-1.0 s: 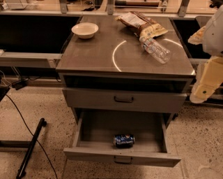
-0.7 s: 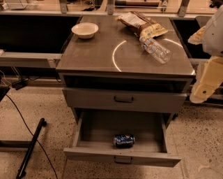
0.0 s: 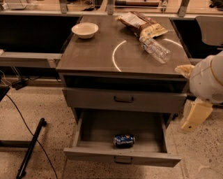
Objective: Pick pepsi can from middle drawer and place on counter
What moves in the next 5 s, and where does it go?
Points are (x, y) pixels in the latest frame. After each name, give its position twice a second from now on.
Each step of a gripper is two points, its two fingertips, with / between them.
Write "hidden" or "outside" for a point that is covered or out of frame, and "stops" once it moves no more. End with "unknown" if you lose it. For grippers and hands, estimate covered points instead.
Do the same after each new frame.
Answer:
robot gripper: (176, 69)/(183, 130) (166, 78)/(174, 135) (140, 100)/(147, 149) (139, 105)/(145, 152) (134, 108)/(140, 152) (132, 114)/(133, 153) (129, 119)/(128, 149) (127, 118)/(126, 145) (123, 119)/(124, 145) (123, 124)/(124, 148) (122, 128)/(124, 147)

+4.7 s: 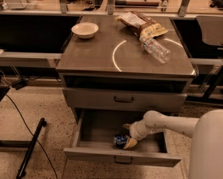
blue pepsi can: (124, 141) (123, 140) (122, 140) (123, 141) (126, 138) (130, 131) (131, 119) (132, 97) (129, 76) (123, 60) (116, 52)
robot gripper: (123, 126)/(124, 149) (122, 129)/(124, 146) (121, 133)/(123, 144) (121, 134)/(124, 146) (126, 130)/(127, 144) (131, 123)/(131, 138) (131, 110)/(132, 127) (131, 87)/(133, 104) (127, 66)/(129, 82) (121, 51)/(122, 65) (115, 44)/(114, 57)

